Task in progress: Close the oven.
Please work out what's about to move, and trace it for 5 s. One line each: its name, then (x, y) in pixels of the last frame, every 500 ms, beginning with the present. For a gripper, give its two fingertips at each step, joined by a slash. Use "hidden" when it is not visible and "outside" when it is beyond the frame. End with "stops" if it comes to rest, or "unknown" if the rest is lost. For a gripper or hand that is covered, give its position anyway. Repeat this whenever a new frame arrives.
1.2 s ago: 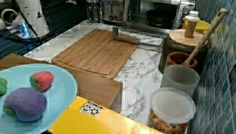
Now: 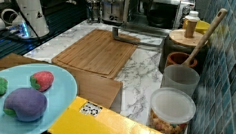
toaster oven door: (142, 35) (142, 35) (142, 35) (142, 35) (142, 35) (142, 35) (142, 35) (142, 35) (142, 35) (143, 31) (144, 28)
robot gripper: outside outside (122, 28)/(141, 35) (125, 30)/(144, 36) (127, 33)/(141, 36) (129, 35)/(138, 36) (129, 38)/(135, 39) (128, 39)/(134, 40) (126, 38)/(133, 39) (130, 34)/(135, 35) (133, 30)/(137, 31)

